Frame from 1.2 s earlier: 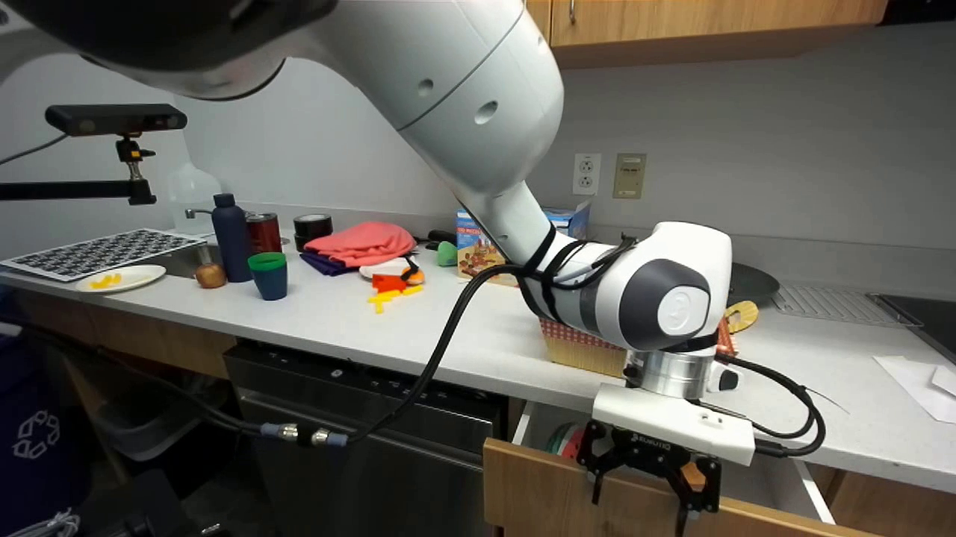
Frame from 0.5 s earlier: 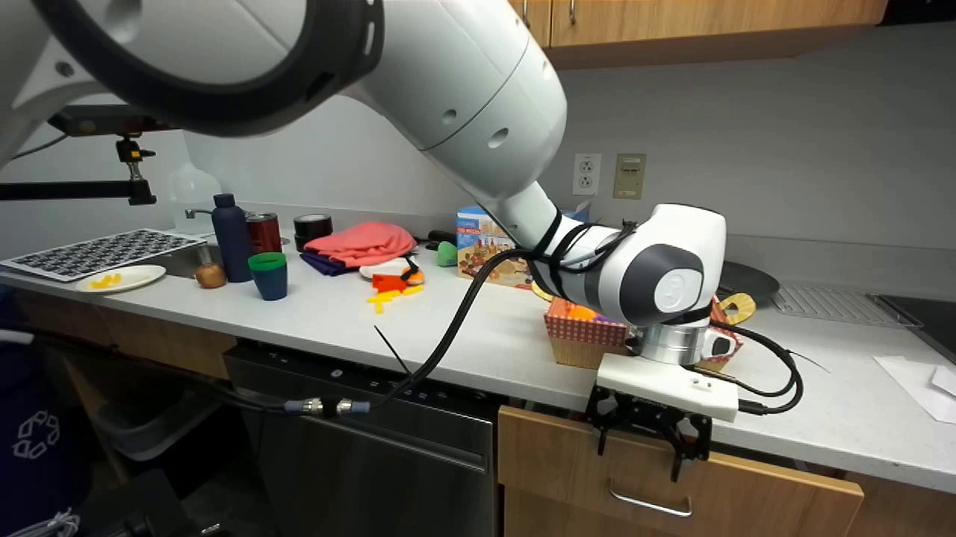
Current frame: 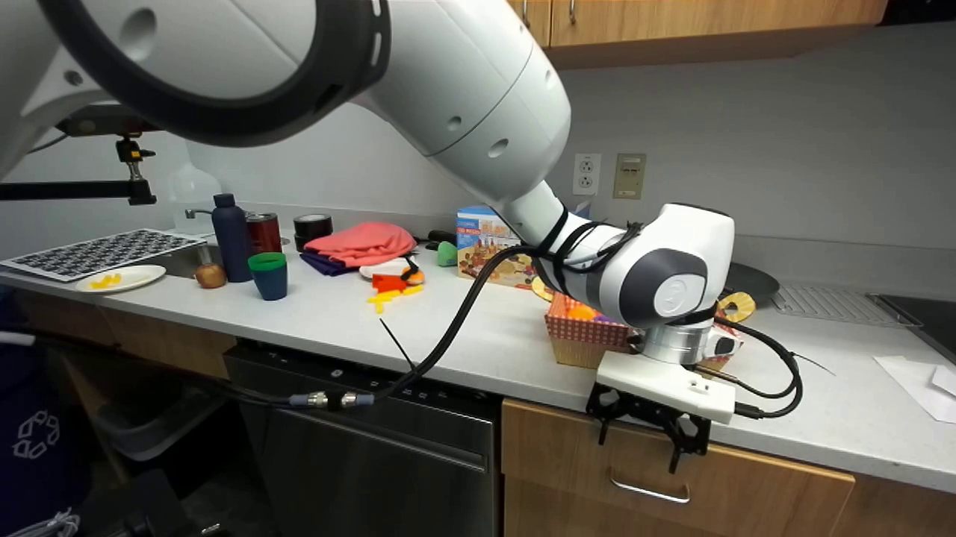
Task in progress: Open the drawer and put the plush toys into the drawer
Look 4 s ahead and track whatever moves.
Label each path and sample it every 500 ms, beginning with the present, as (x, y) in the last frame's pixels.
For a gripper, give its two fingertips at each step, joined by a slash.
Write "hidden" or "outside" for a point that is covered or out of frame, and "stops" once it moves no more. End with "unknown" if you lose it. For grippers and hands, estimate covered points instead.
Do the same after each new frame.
gripper: (670, 470)/(606, 445) (677, 450)/(610, 430) (672, 383)/(599, 375) (635, 307)/(562, 310) (614, 300)/(539, 303) stops

